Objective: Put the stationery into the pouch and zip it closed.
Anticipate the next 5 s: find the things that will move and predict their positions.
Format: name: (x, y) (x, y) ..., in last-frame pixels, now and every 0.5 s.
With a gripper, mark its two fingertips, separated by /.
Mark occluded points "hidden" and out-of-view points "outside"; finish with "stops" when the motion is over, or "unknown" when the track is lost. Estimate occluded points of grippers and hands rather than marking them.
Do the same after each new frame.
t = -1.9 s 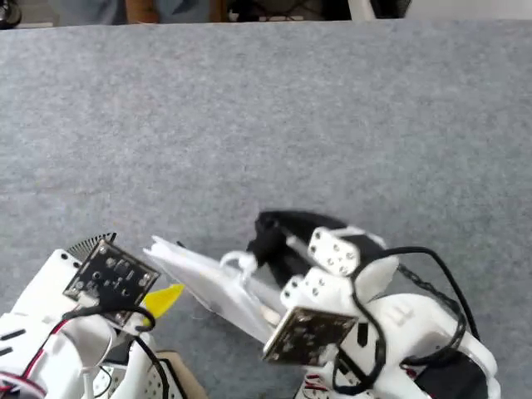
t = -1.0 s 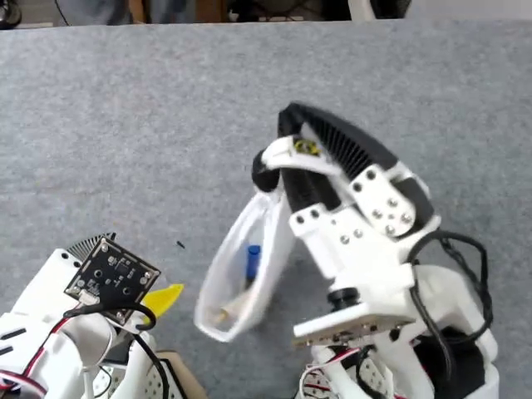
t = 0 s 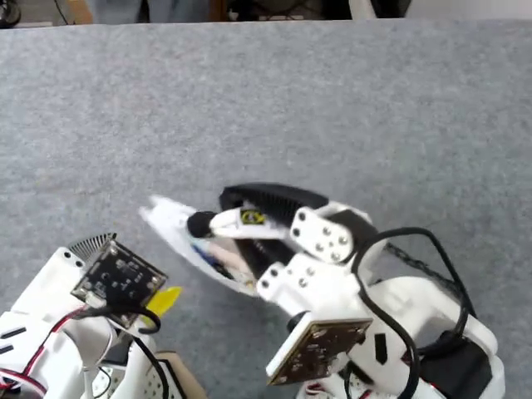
translucent white zipper pouch: (211, 249) (176, 266) (175, 238) (175, 229) (175, 218) (178, 221) (176, 221) (175, 223) (175, 223) (174, 223) (170, 224)
left gripper: (116, 234)/(181, 288) (121, 232)/(180, 286) (135, 239)/(155, 253) (139, 240)/(151, 247) (141, 241)/(149, 246) stops
right gripper: (224, 190)/(221, 199) (216, 221)/(213, 230) (217, 221)/(214, 230) (216, 221)/(213, 230) (234, 199)/(230, 209) (294, 150)/(288, 160) (344, 124)/(338, 131) (349, 123)/(321, 164) (271, 224)/(263, 244) (217, 211)/(209, 240) (196, 205)/(188, 234)

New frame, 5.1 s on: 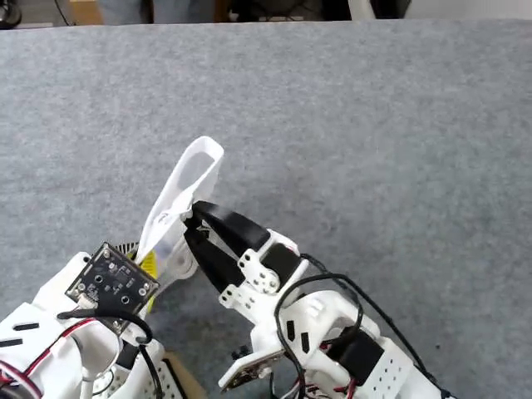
translucent white zipper pouch: (169, 224) (166, 223) (165, 224) (172, 229) (185, 236) (188, 241) (180, 236) (176, 236) (176, 234) stops
left gripper: (139, 244)/(150, 249) (138, 243)/(150, 248) (138, 244)/(150, 248) (146, 248)/(157, 253) (158, 254)/(170, 261) (159, 259)/(170, 266) (150, 257)/(164, 263) (148, 256)/(162, 261) (150, 257)/(163, 263) stops
right gripper: (194, 204)/(185, 233) (195, 208)/(189, 224) (194, 212)/(189, 225) (200, 222)/(195, 244) (213, 235)/(209, 267) (224, 237)/(222, 273) (202, 215)/(194, 248) (194, 216)/(184, 244) (204, 201)/(193, 230) (214, 185)/(202, 217) (213, 187)/(203, 215)

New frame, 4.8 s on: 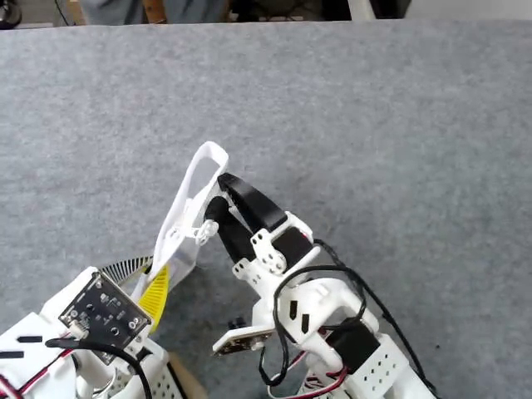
translucent white zipper pouch: (176, 231) (175, 231) (182, 236) (183, 241) (182, 246) (178, 242) (177, 241) (176, 240) (170, 235) stops
left gripper: (153, 259)/(165, 265) (152, 259)/(165, 264) (157, 261)/(169, 268) (156, 261)/(168, 268) (153, 261)/(165, 268) (146, 255)/(159, 262) (145, 254)/(158, 260) (143, 253)/(156, 259) (137, 245)/(150, 249) stops
right gripper: (220, 176)/(207, 209) (202, 203)/(197, 224) (248, 177)/(244, 186) (278, 161)/(273, 170) (300, 150)/(293, 162) (341, 173)/(319, 192) (338, 228)/(325, 240) (341, 257)/(329, 268) (319, 241)/(307, 252) (327, 207)/(296, 238) (315, 221)/(283, 257)

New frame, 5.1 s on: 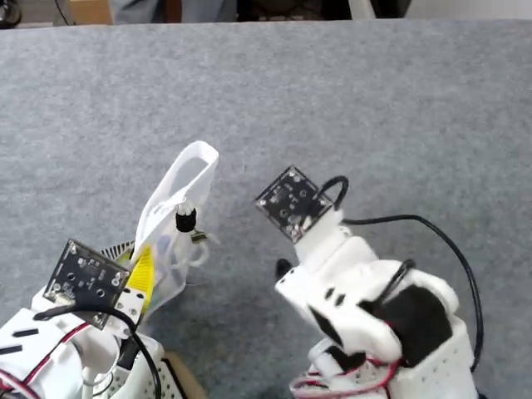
right gripper: (311, 226)/(280, 262) (256, 211)/(223, 241) (215, 200)/(193, 220) (196, 196)/(189, 203) (198, 188)/(187, 203) (205, 185)/(187, 217) (213, 182)/(188, 230) (206, 184)/(184, 234) (193, 189)/(174, 221) (189, 187)/(172, 209) (192, 182)/(175, 205)

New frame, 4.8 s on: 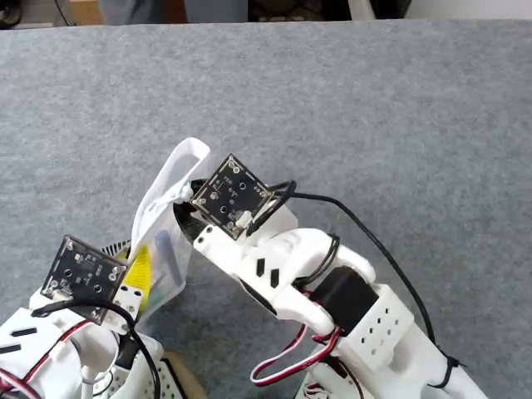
translucent white zipper pouch: (163, 231) (152, 230) (147, 230) (148, 228) (152, 223) (161, 224) (173, 230) (186, 231) (201, 214) (206, 203) (211, 191)
left gripper: (131, 241)/(145, 244) (129, 242)/(177, 261) (128, 239)/(190, 265) (133, 231)/(180, 251) (136, 225)/(161, 234) (137, 227)/(153, 232) (140, 231)/(155, 238) (145, 230)/(164, 239) (158, 204)/(201, 219) (133, 223)/(181, 232) (108, 242)/(160, 245)
right gripper: (192, 182)/(175, 204) (191, 182)/(176, 206) (187, 189)/(173, 213) (186, 192)/(171, 216) (186, 191)/(172, 215) (209, 173)/(196, 194) (248, 143)/(237, 160) (284, 119)/(269, 135) (309, 114)/(268, 148) (348, 148)/(305, 172) (387, 182)/(343, 195)

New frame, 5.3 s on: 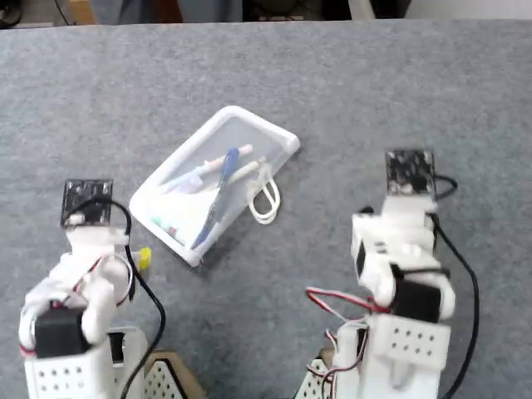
left gripper: (93, 254)/(148, 253) (110, 259)/(153, 259) (117, 271)/(158, 273) (121, 276)/(161, 280) stops
right gripper: (410, 202)/(366, 209) (402, 241)/(370, 244) (392, 261)/(361, 266) stops

